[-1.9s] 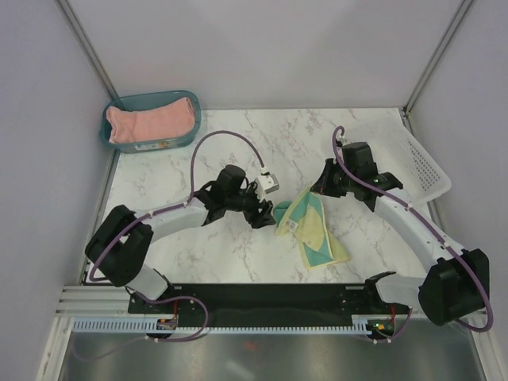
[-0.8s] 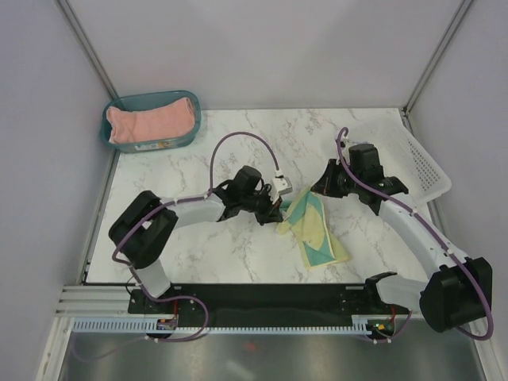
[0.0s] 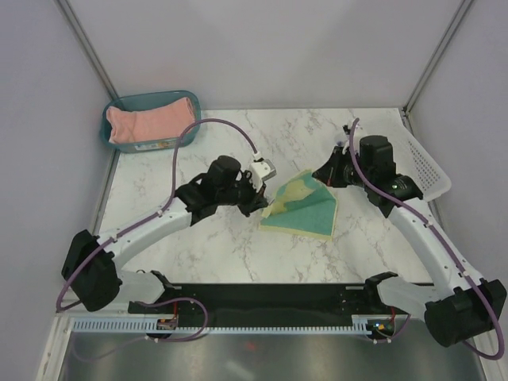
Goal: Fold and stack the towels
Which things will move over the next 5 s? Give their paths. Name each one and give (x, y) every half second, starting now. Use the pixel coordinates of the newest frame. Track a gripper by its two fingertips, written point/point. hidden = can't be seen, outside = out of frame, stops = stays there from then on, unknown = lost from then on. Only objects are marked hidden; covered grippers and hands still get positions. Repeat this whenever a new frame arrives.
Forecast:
teal and yellow hippo towel: (302, 207) (304, 214) (305, 214) (303, 212) (291, 189) (289, 173) (297, 200) (270, 188) (271, 184) (271, 199) (271, 209)
robot's left gripper: (268, 203)/(268, 203) (270, 221)/(274, 226) (266, 221)/(272, 230) (268, 232)/(269, 233) (263, 180)/(263, 180) (225, 158)/(225, 158) (239, 147)/(239, 147) (234, 133)/(234, 133) (242, 130)/(242, 130) (242, 168)/(242, 168) (240, 198)/(240, 198)
robot's right gripper: (315, 173)/(315, 173) (310, 194)/(310, 194) (307, 191)/(307, 191) (306, 190)/(306, 190) (301, 157)/(301, 157) (343, 128)/(343, 128) (314, 118)/(314, 118) (289, 129)/(289, 129) (298, 121)/(298, 121) (305, 162)/(305, 162) (302, 196)/(302, 196)

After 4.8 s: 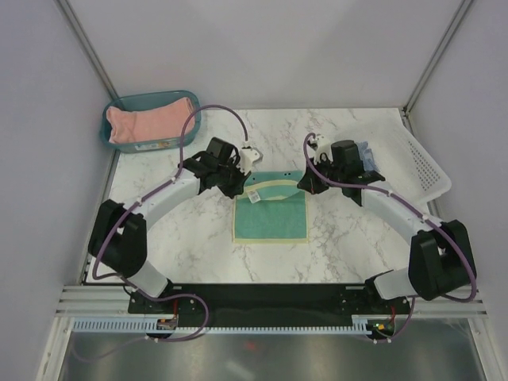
robot's left gripper: (242, 191)/(242, 191) (240, 214)/(240, 214) (233, 227)/(238, 232) (239, 210)/(245, 215) (232, 225)/(242, 227) (239, 227)/(245, 228) (235, 233)/(242, 233) (240, 235)/(240, 235) (235, 233)/(235, 233) (237, 230)/(237, 230) (238, 226)/(238, 226)
robot's right gripper: (300, 185)/(300, 185) (302, 213)/(302, 213) (305, 234)/(311, 234) (304, 224)/(310, 224) (311, 222)/(318, 224) (315, 225)/(316, 225) (310, 243)/(310, 243) (310, 240)/(310, 240) (311, 240)/(311, 240) (303, 242)/(303, 242) (294, 249)/(294, 249)

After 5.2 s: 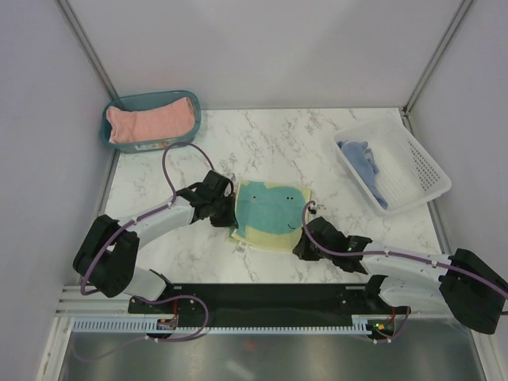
robot's left gripper: (237, 226)/(237, 226) (232, 223)/(232, 223) (228, 230)/(228, 230) (224, 213)/(234, 213) (236, 189)/(243, 189) (242, 182)/(242, 182) (221, 179)/(233, 180) (224, 220)/(232, 221) (231, 229)/(236, 229) (229, 227)/(235, 228) (229, 233)/(234, 233)
robot's right gripper: (294, 251)/(294, 251) (297, 245)/(297, 245) (298, 212)/(304, 213) (301, 203)/(306, 204) (300, 221)/(303, 222) (295, 246)/(296, 246) (303, 240)/(304, 241) (301, 228)/(302, 228) stops

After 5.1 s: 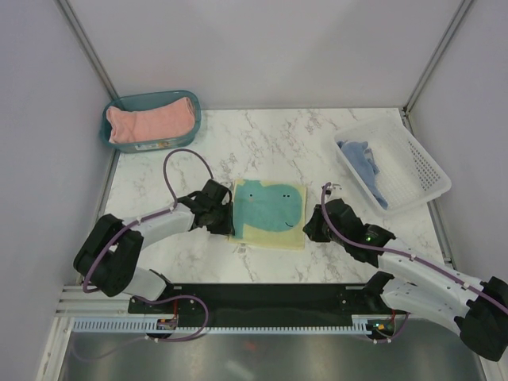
teal and yellow hippo towel: (268, 214) (268, 215) (266, 217) (267, 217) (264, 217) (262, 217) (263, 217) (259, 218) stops
robot's left gripper: (230, 233)/(234, 233) (232, 233)/(232, 233) (229, 236)/(230, 236) (230, 236)/(233, 236) (230, 231)/(230, 231) (224, 238)/(224, 238) (227, 237)/(227, 237) (221, 235)/(221, 235) (211, 220)/(225, 219) (220, 181)/(232, 184) (224, 182)/(232, 187)
robot's right gripper: (304, 229)/(305, 229) (304, 228)/(305, 228) (303, 231)/(306, 232) (303, 230)/(306, 230) (303, 230)/(306, 230) (301, 231)/(306, 231) (294, 254)/(295, 254) (294, 248)/(296, 248) (290, 192)/(304, 193) (288, 195)/(301, 192) (291, 198)/(301, 194)

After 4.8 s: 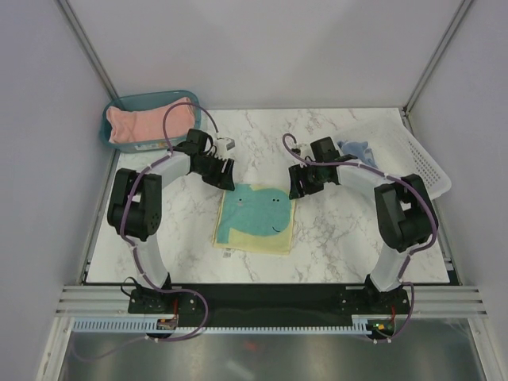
teal and yellow hippo towel: (256, 219) (256, 219) (256, 219) (258, 211) (270, 187) (278, 173) (275, 187) (271, 200) stops
robot's left gripper: (223, 184)/(234, 189) (224, 181)/(232, 186) (227, 182)/(230, 184) (231, 176)/(231, 176) (233, 150)/(233, 150) (237, 177)/(237, 177) (239, 174)/(239, 174) (224, 143)/(237, 147) (231, 207)/(241, 208) (234, 228)/(246, 226) (235, 226)/(247, 223)
robot's right gripper: (290, 197)/(302, 193) (291, 196)/(300, 193) (291, 197)/(298, 194) (292, 192)/(292, 192) (308, 146)/(308, 146) (323, 170)/(323, 170) (299, 183)/(299, 183) (296, 146)/(307, 146) (310, 206)/(315, 206) (308, 219)/(313, 221) (307, 221)/(312, 223)

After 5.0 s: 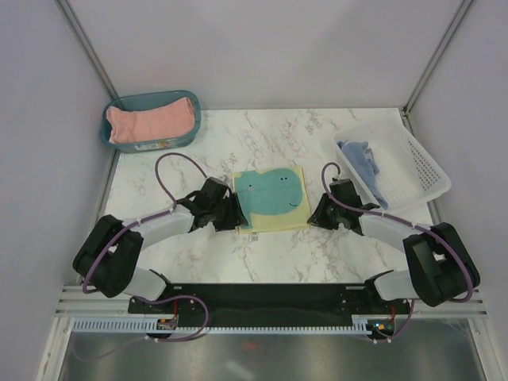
robot's left gripper: (235, 226)/(247, 223) (236, 227)/(246, 224) (237, 229)/(244, 226) (234, 230)/(242, 226) (236, 230)/(242, 227) (237, 226)/(243, 224) (237, 229)/(244, 226) (239, 228)/(244, 227) (242, 227)/(242, 227) (243, 219)/(243, 219) (235, 218)/(235, 218)
robot's right gripper: (308, 221)/(312, 223) (310, 222)/(310, 222) (310, 222)/(311, 222) (311, 223)/(311, 223) (311, 223)/(311, 223) (311, 223)/(311, 223) (311, 223)/(311, 223) (311, 223)/(311, 223) (311, 223)/(312, 223) (311, 215)/(311, 215) (307, 213)/(307, 213)

